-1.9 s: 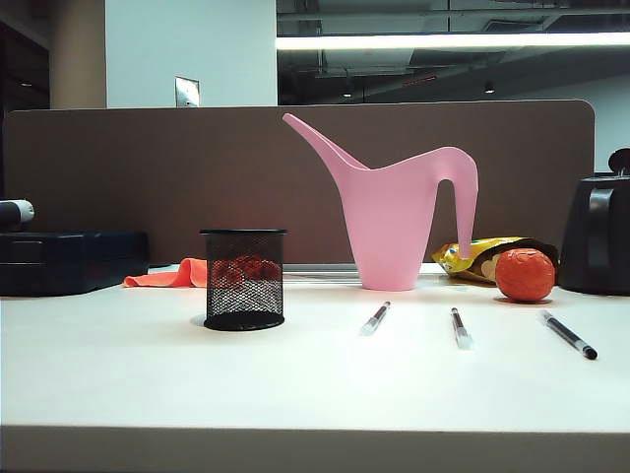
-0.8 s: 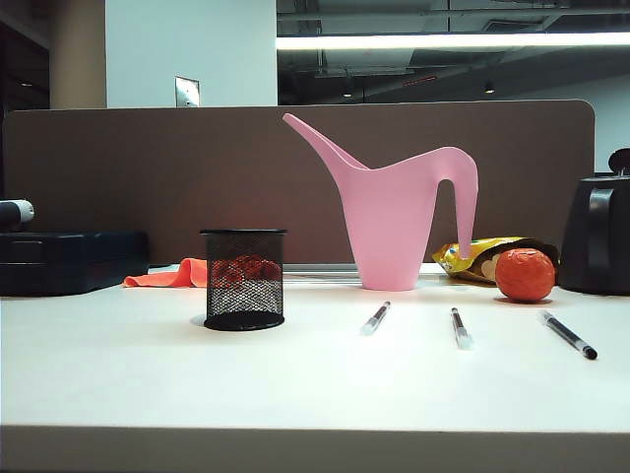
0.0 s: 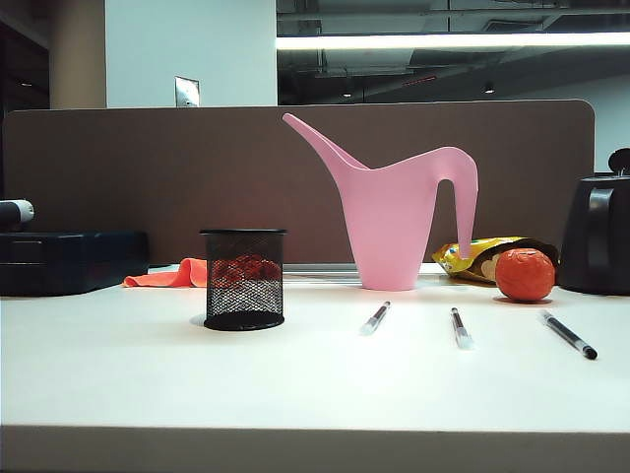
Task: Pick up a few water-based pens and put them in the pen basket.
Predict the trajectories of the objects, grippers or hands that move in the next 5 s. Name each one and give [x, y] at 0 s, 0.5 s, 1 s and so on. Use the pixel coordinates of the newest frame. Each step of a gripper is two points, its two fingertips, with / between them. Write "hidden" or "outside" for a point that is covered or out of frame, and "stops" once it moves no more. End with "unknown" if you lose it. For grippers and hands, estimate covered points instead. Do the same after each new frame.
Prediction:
black gel pen with clear cap: [569, 335] [569, 335] [569, 335] [569, 335] [569, 335] [569, 335] [569, 335] [566, 333] [548, 323] [457, 235] [360, 156]
robot's right gripper: outside outside outside [568, 168]/outside [536, 279]/[617, 301] [522, 290]/[588, 302] [539, 320]/[600, 327] [544, 327]/[573, 329] [555, 327]/[561, 328] [453, 228]/[458, 230] [346, 125]/[350, 128]

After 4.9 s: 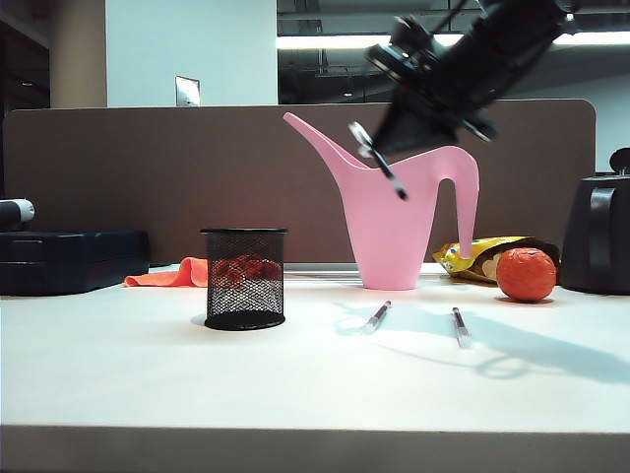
black gel pen with clear cap: [379, 161] [309, 144] [256, 144] [254, 174] [250, 215] [244, 263] stops
robot's right gripper: [369, 148]/[373, 151] [302, 97]/[306, 100] [253, 120]/[257, 122] [252, 157]/[256, 159] [246, 158]/[262, 167] [258, 98]/[273, 108] [348, 75]/[351, 76] [425, 98]/[428, 99] [455, 171]/[459, 172] [430, 290]/[466, 299] [434, 316]/[467, 323]

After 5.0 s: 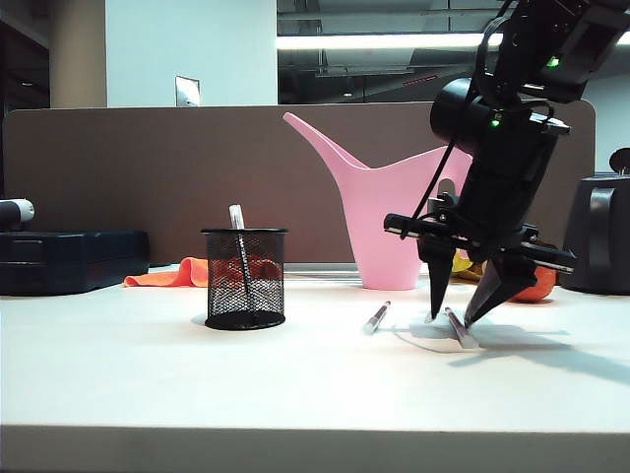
black gel pen with clear cap: [461, 328] [461, 329] [462, 330] [416, 252] [333, 125] [277, 122] [256, 157] [249, 184] [251, 230] [253, 264] [253, 264]
robot's right gripper: [434, 316]/[468, 323] [446, 325]/[454, 326] [448, 324]/[454, 325] [403, 220]/[408, 222] [325, 104]/[329, 107] [273, 101]/[277, 104] [251, 140]/[254, 143] [249, 164]/[253, 166] [242, 161]/[254, 169] [307, 129]/[310, 131] [381, 195]/[385, 196]

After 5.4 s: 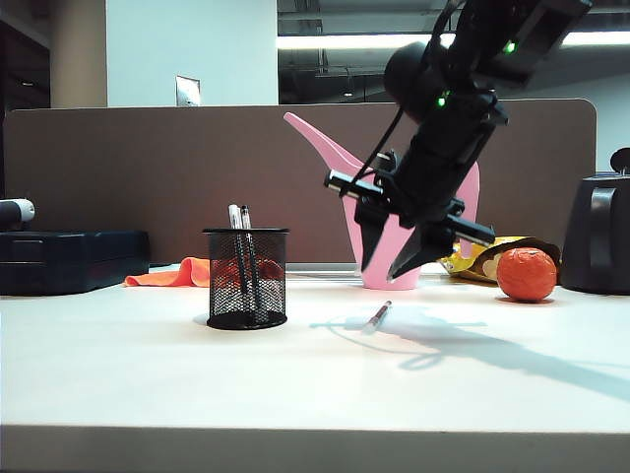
black gel pen with clear cap: [376, 318] [376, 318] [378, 318] [359, 263] [303, 129] [271, 135] [252, 171] [245, 223] [247, 260] stops
robot's right gripper: [362, 268]/[387, 277] [365, 295]/[391, 304] [377, 313]/[384, 316] [364, 287]/[369, 288] [296, 110]/[299, 113] [269, 127]/[272, 130] [246, 170]/[249, 172] [243, 183]/[246, 186] [240, 181]/[248, 187] [261, 121]/[263, 123] [331, 77]/[334, 78]

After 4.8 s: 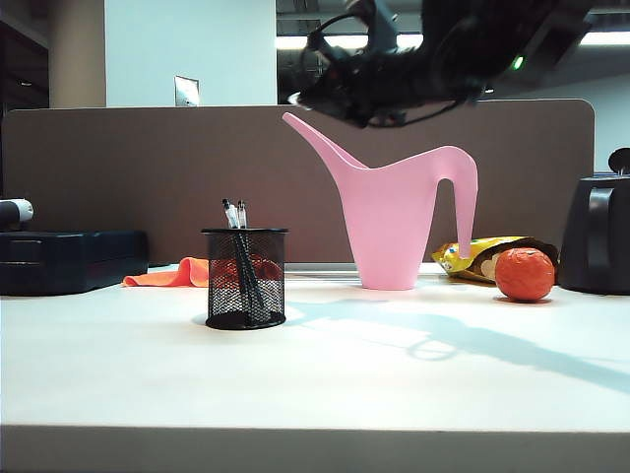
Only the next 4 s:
robot's right gripper: [296, 96]/[298, 98] [382, 59]/[385, 60] [513, 50]/[516, 51] [628, 70]/outside outside outside outside outside unknown

